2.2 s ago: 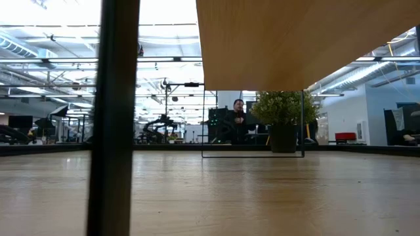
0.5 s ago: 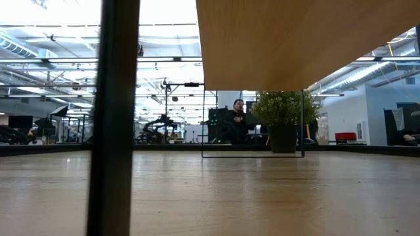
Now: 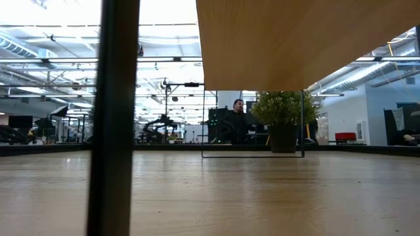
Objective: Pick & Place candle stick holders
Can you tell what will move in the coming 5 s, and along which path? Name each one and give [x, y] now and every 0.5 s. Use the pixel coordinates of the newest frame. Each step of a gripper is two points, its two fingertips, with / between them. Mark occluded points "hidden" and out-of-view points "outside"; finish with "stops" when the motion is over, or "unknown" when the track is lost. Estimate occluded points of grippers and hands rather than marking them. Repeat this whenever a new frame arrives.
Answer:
robot's right gripper: outside outside outside outside outside outside outside outside outside [328, 10]/[328, 10] [322, 11]/[322, 11]

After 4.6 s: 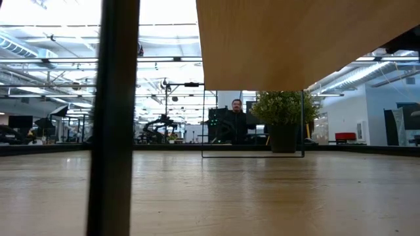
robot's right gripper: [325, 12]/[325, 12] [323, 9]/[323, 9] [335, 13]/[335, 13] [341, 15]/[341, 15] [343, 21]/[343, 21] [342, 30]/[341, 30] stops

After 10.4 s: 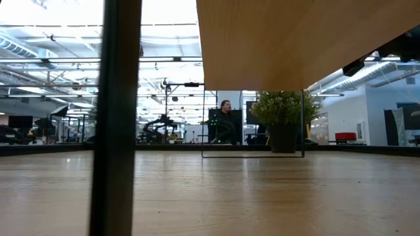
robot's left gripper: outside outside outside outside outside outside outside [158, 13]/[158, 13] [142, 43]/[142, 43] [124, 32]/[124, 32] [117, 55]/[117, 54]

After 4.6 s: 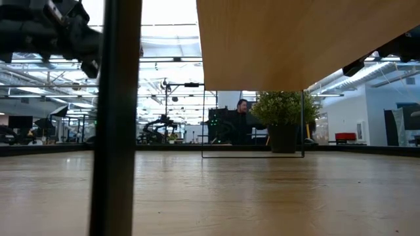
robot's left gripper: [122, 38]/[122, 38] [115, 58]/[115, 58] [115, 77]/[115, 76] [112, 51]/[112, 51] [101, 45]/[101, 45] [98, 49]/[97, 49] [100, 58]/[99, 57] [99, 55]/[98, 54] stops

